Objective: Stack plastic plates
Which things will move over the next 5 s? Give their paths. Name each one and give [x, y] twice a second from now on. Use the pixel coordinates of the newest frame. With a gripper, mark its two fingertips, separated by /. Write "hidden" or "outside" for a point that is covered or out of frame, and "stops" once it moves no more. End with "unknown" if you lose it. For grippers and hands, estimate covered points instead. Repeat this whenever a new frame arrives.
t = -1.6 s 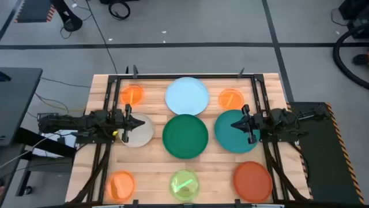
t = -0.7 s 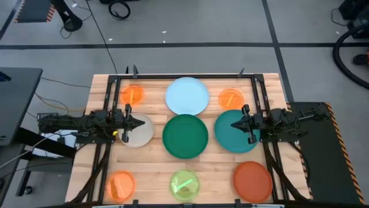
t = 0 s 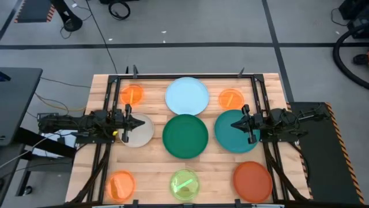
robot's left gripper: [145, 123]/[145, 123] [145, 123]/[145, 123] [145, 123]/[145, 123] [144, 121]/[144, 121] [141, 128]/[141, 128] [171, 148]/[170, 151] [177, 160]/[176, 166] [177, 162]/[175, 168] [178, 154]/[177, 160] [177, 156]/[177, 158] [179, 158]/[179, 158]
robot's right gripper: [231, 125]/[230, 125] [231, 125]/[230, 125] [231, 121]/[231, 120] [235, 113]/[235, 112] [231, 121]/[231, 121] [219, 138]/[219, 138] [215, 137]/[215, 137] [213, 136]/[213, 135] stops

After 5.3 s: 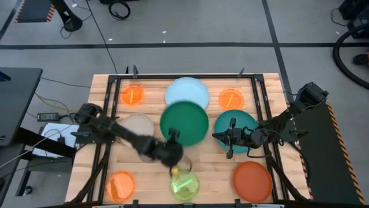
dark green plate: [184, 123] [185, 94] stops
teal plate: [237, 131] [237, 131] [237, 131] [237, 131] [237, 131] [237, 131] [237, 131] [237, 131] [237, 131] [237, 131] [229, 136]
robot's left gripper: [181, 143]/[181, 143] [188, 112]/[188, 112] [190, 112]/[190, 112] [190, 112]/[190, 113] [190, 112]/[190, 113] [189, 109]/[189, 113] [180, 127]/[180, 132] [174, 148]/[173, 153] [182, 148]/[181, 153] [182, 154]/[181, 159] [168, 155]/[166, 160]
robot's right gripper: [212, 135]/[212, 134] [212, 133]/[212, 133] [212, 133]/[212, 133] [212, 133]/[212, 133] [212, 133]/[212, 133] [212, 132]/[212, 132] [209, 139]/[209, 139] [219, 163]/[219, 163] [218, 156]/[222, 152] [223, 147]/[226, 144] [221, 151]/[222, 150]

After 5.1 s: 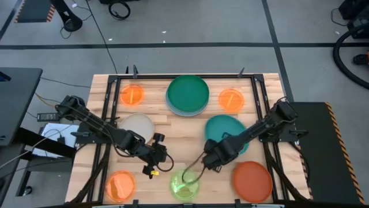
teal plate: [227, 137] [193, 139] [187, 137] [187, 139] [187, 139] [187, 139] [186, 140] [186, 140] [186, 123] [187, 106] [187, 92]
robot's left gripper: [167, 154]/[165, 159] [159, 162]/[157, 167] [163, 162]/[161, 167] [168, 159]/[166, 164] [171, 155]/[170, 159] [175, 156]/[172, 166] [178, 156]/[175, 165] [177, 155]/[175, 161] [174, 158]/[174, 159] [182, 125]/[182, 125] [187, 110]/[187, 111]
robot's right gripper: [218, 153]/[218, 153] [208, 157]/[208, 156] [203, 153]/[203, 152] [205, 154]/[204, 152] [208, 163]/[205, 157] [207, 170]/[204, 163] [203, 166]/[201, 159] [202, 165]/[200, 158] [204, 162]/[202, 155] stops

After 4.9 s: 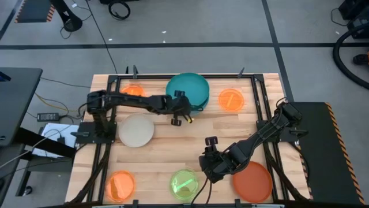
white plate: [136, 130] [136, 130] [136, 130] [136, 130] [136, 130] [136, 130] [136, 130] [138, 129] [147, 125] [166, 109] [186, 89]
robot's left gripper: [186, 109]/[186, 110] [187, 108]/[187, 109] [186, 107]/[186, 109] [186, 106]/[185, 110] [168, 134]/[168, 139] [144, 148]/[147, 153] [143, 141]/[147, 145] [148, 140]/[151, 143] [150, 140]/[150, 141] [174, 122]/[174, 122] [189, 103]/[189, 103]
robot's right gripper: [204, 161]/[203, 154] [204, 161]/[202, 154] [203, 161]/[202, 154] [204, 161]/[202, 154] [203, 161]/[202, 154] [197, 156]/[196, 149] [196, 155]/[195, 148] [197, 158]/[196, 150] [206, 157]/[204, 150] [217, 160]/[218, 153] [217, 162]/[218, 155]

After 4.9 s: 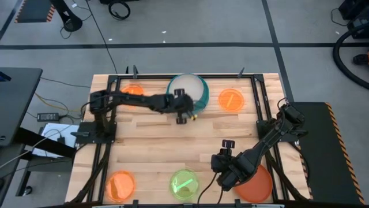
rust red plate: [253, 182] [253, 182] [253, 182] [253, 182] [253, 182] [253, 182] [253, 182] [250, 179] [232, 163] [204, 129] [191, 93]
robot's left gripper: [188, 106]/[188, 106] [190, 102]/[190, 103] [190, 102]/[191, 104] [190, 120]/[190, 124] [183, 182]/[183, 186] outside outside outside [166, 196]/[165, 200] [152, 154]/[153, 155] [151, 136]/[151, 136]
robot's right gripper: [218, 162]/[218, 155] [217, 161]/[217, 154] [216, 161]/[217, 154] [212, 166]/[213, 159] [217, 201]/[218, 193] [242, 207]/[245, 202] [237, 196]/[240, 191] [235, 193]/[236, 191] [229, 179]/[229, 179] [200, 149]/[200, 149] [190, 106]/[190, 106]

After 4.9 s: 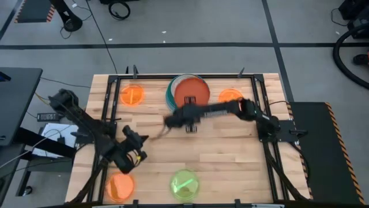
rust red plate: [192, 94] [190, 90] [188, 87] stops
robot's left gripper: [149, 137]/[149, 137] [159, 133]/[159, 133] [160, 125]/[160, 125] [160, 122]/[160, 122] [160, 122]/[160, 122] [161, 122]/[161, 122] [164, 129]/[164, 130] [159, 149]/[159, 149] [153, 160]/[153, 160] [151, 168]/[151, 169] [151, 169]/[151, 169]
robot's right gripper: [192, 112]/[192, 111] [186, 98]/[186, 98] [187, 99]/[187, 99] [188, 101]/[188, 101] [187, 103]/[187, 100] [186, 103]/[186, 98] [184, 135]/[185, 130] [192, 170]/[194, 165] [195, 179]/[198, 176] [194, 183]/[198, 181] [192, 179]/[193, 178]

